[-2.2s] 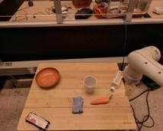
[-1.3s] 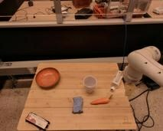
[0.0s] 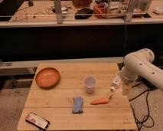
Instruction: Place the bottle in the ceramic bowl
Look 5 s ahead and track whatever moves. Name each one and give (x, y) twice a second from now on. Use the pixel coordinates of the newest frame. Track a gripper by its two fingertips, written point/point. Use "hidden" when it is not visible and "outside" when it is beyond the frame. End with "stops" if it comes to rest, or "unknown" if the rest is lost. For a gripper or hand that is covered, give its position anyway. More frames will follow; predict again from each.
robot's right gripper: (125, 94)/(120, 77) (124, 95)/(118, 78) (123, 95)/(117, 78) (123, 96)/(117, 80) (124, 98)/(117, 81) (124, 98)/(116, 82) (123, 99)/(115, 83) (123, 100)/(115, 85) stops

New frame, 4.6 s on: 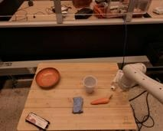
robot's right gripper: (123, 101)/(115, 86) (123, 100)/(116, 85) (123, 99)/(116, 84) (126, 95)/(119, 80) (127, 94)/(120, 78) (128, 93)/(120, 78) (128, 93)/(120, 78) (127, 92)/(119, 77) (129, 90)/(120, 76) (130, 87)/(120, 74) (128, 84)/(117, 72)

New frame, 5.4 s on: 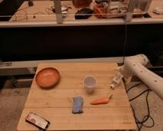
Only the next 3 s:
robot's right gripper: (127, 83)/(116, 72) (128, 83)/(116, 72) (127, 82)/(116, 72) (125, 82)/(114, 71) (124, 82)/(112, 72) (123, 82)/(113, 73) (121, 81)/(116, 76)

